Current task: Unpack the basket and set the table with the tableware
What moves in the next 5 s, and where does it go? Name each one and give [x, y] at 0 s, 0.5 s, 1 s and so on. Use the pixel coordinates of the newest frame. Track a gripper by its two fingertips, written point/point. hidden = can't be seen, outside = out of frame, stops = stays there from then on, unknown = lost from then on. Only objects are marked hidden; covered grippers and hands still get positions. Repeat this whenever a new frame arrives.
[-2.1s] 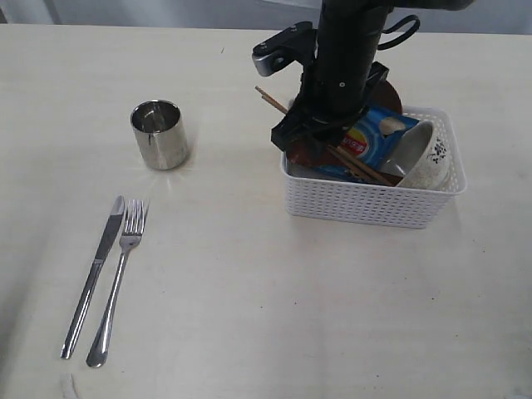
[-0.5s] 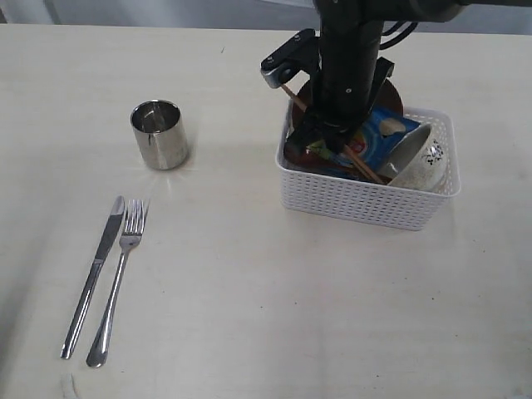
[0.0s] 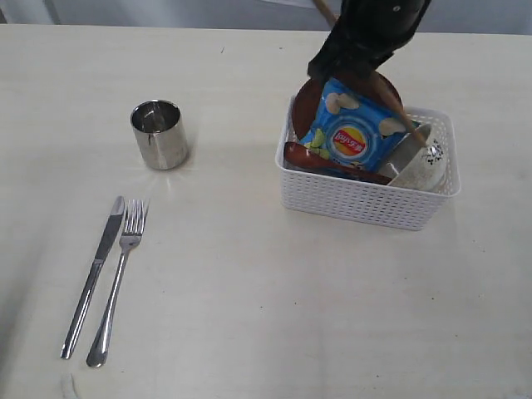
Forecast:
wooden chopstick: [368, 71] [453, 128] [490, 194] [438, 215] stops
wooden chopstick: [368, 71] [452, 127] [503, 185] [506, 177] [505, 172] stops
dark wooden spoon: [337, 164] [337, 164] [337, 164] [337, 164] [337, 164] [337, 164] [337, 164] [337, 166] [341, 169] stops
robot's right gripper: [355, 76]/[360, 72] outside [496, 195]/[508, 195] [497, 162]/[530, 161] [392, 78]/[422, 78] [289, 150]/[315, 141] [298, 164]/[322, 152] [289, 183]/[315, 172] [308, 178]/[309, 177] [315, 141]/[315, 141] [354, 182]/[363, 156]

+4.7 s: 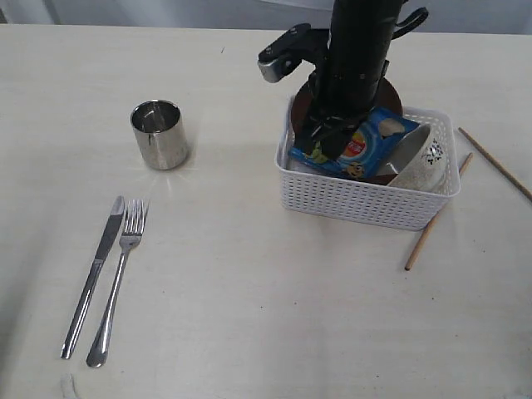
blue chip bag: [353, 137] [353, 137] [353, 137] [353, 137] [352, 136] [352, 134] [356, 110] [391, 57] [466, 41] [530, 109] [530, 147]
round brown plate: [347, 115] [347, 115] [347, 115] [347, 115] [346, 116] [348, 114] [350, 120] [346, 129] stops
robot's right gripper: [328, 158]/[332, 153] [355, 190]/[359, 167] [363, 198]/[366, 173] [361, 155]/[361, 155] [339, 148]/[353, 118] [351, 142]/[370, 112] [360, 116]/[360, 116] [389, 43]/[390, 42] [501, 10]/[501, 9] outside [509, 115]/outside

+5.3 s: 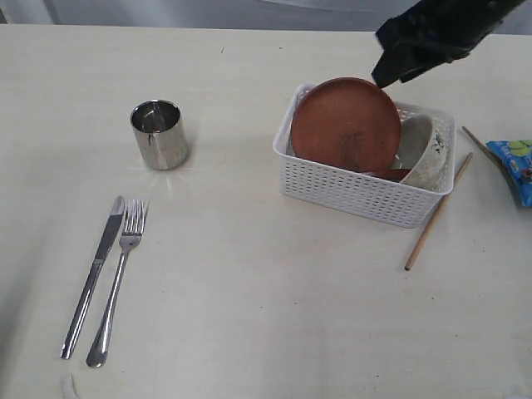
white plastic basket: [365, 156] [364, 158] [363, 161] [357, 159] [351, 155] stops
dark wooden spoon: [353, 172] [353, 174] [353, 176] [348, 154] [341, 125] [335, 66] [385, 77] [505, 159] [500, 194] [496, 197] [496, 197]
round brown plate: [346, 127] [344, 130] [341, 132] [336, 137] [331, 141] stops
white patterned ceramic bowl: [414, 154] [413, 155] [412, 155] [406, 153] [399, 150] stops
robot's right gripper: [376, 79]/[400, 75] [362, 169]/[368, 145] [359, 196]/[359, 164] [356, 180]/[356, 176] [352, 135]/[353, 131] [350, 79]/[352, 74] [385, 91]/[389, 88] [502, 177]/[508, 177] [503, 210]/[509, 209] [481, 144]/[519, 144] [373, 109]/[400, 100]

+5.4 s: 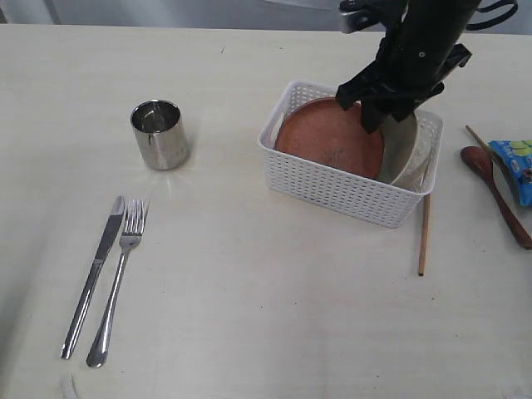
white plastic basket: [350, 155] [350, 155] [346, 156] [344, 156] [344, 156] [344, 156] [344, 156] [344, 156] [336, 140] [316, 101] [316, 101]
round brown plate: [329, 140] [329, 140] [325, 141] [327, 121] [338, 77] [345, 73] [317, 196] [309, 247] [284, 233] [254, 193] [254, 195]
white patterned ceramic bowl: [397, 148] [397, 149] [390, 149] [383, 148] [381, 148] [381, 148] [381, 148] [381, 148] [370, 135] [344, 103] [344, 102]
robot's right gripper: [364, 131]/[394, 119] [357, 147]/[387, 137] [347, 151]/[369, 143] [356, 111]/[365, 108] [367, 68]/[378, 64] [390, 21]/[403, 17] [363, 154]/[375, 152] [361, 251]/[372, 249] [330, 229]/[341, 228] [296, 171]/[302, 171] [352, 101]/[386, 100]

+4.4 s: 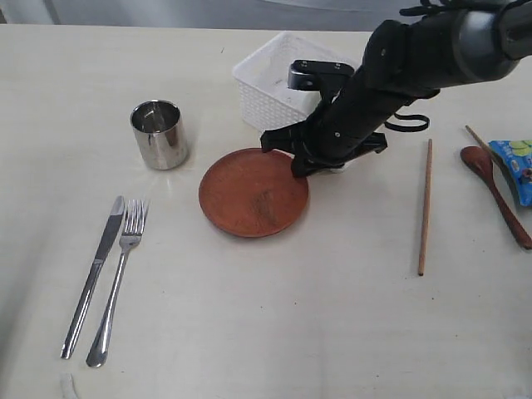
robot's right gripper: [297, 175]/[303, 175] [305, 126]/[335, 123] outside [512, 166]/outside [518, 178]/outside outside outside [527, 181]/outside [521, 193]/outside outside outside

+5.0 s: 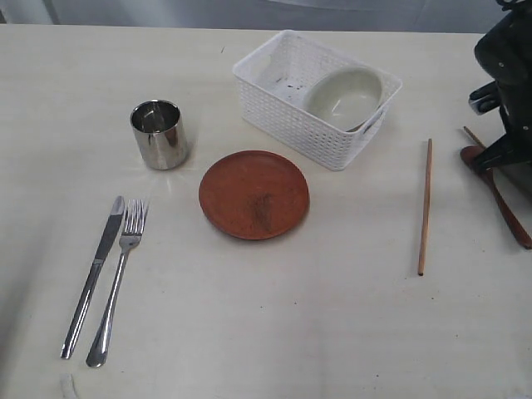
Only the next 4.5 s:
blue chip bag: hidden [530, 93] [464, 78] [346, 131] [252, 173] [249, 172] [249, 173] [251, 173] [253, 179] [254, 189]
robot's right gripper: outside outside [424, 100]/[425, 100] [264, 168]/[265, 168] [233, 203]/[269, 172] [277, 209]/[289, 200] [235, 218]/[263, 191] [271, 191]/[272, 190] [266, 194]/[266, 194] [273, 218]/[276, 213]

